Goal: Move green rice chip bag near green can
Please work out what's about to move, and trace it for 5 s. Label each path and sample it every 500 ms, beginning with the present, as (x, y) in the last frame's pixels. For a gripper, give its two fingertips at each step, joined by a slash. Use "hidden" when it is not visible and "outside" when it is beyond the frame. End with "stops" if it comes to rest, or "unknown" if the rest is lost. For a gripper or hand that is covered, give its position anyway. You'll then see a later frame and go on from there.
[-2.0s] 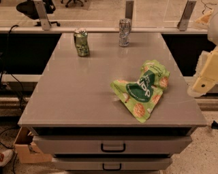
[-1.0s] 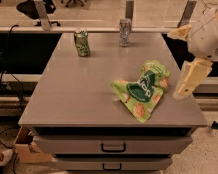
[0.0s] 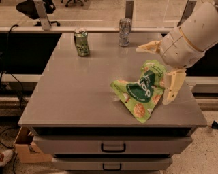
green rice chip bag: (142, 90) (142, 90) (142, 90) (142, 90) (144, 93) (143, 94) (140, 86) (138, 72) (136, 62) (133, 59) (130, 52)
robot gripper with yellow fingers: (165, 103)/(137, 50) (163, 106)/(132, 55) (165, 107)/(133, 60) (165, 107)/(135, 66) (158, 100)/(140, 75) (150, 92)/(143, 80) (144, 84)/(139, 74) (140, 69)/(137, 60) (137, 59)/(135, 50) (134, 57)/(132, 48) (129, 50)/(128, 43)

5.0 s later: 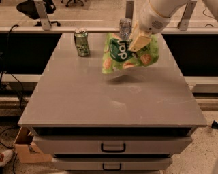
green rice chip bag: (130, 52) (123, 51) (119, 53) (113, 54) (108, 54) (104, 55) (103, 55) stops
robot gripper with yellow fingers: (129, 50)/(128, 43) (123, 49)/(123, 42) (118, 50)/(119, 43) (112, 51)/(114, 44) (108, 51)/(109, 44) (104, 51)/(105, 44) (102, 51)/(103, 45) (101, 52)/(102, 45) (100, 54)/(103, 41) (99, 57)/(106, 37) (101, 56)/(111, 32)

